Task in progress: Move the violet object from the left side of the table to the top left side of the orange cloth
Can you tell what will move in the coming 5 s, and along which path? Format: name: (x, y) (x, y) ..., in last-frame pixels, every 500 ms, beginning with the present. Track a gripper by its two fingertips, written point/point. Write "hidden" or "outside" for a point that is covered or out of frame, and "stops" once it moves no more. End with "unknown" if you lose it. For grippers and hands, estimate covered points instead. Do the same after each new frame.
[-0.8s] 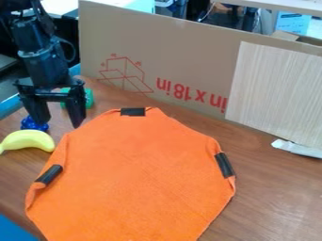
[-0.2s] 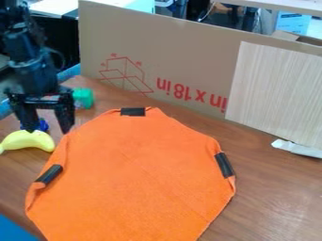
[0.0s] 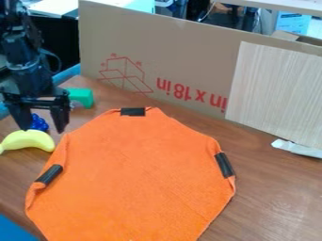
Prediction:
blue-violet toy grapes: (34, 124) (34, 124) (34, 124) (34, 124) (34, 124) (44, 118) (60, 107) (82, 93) (120, 97) (145, 110) (141, 120)
black robot gripper: (26, 130)/(60, 133) (16, 119)/(49, 120) (2, 114)/(35, 112) (8, 118)/(40, 114) (14, 122)/(44, 117) (28, 118)/(55, 112) (46, 109)/(71, 103) (70, 96)/(92, 90) (109, 100)/(130, 95) (133, 112)/(155, 108) (128, 122)/(151, 118)

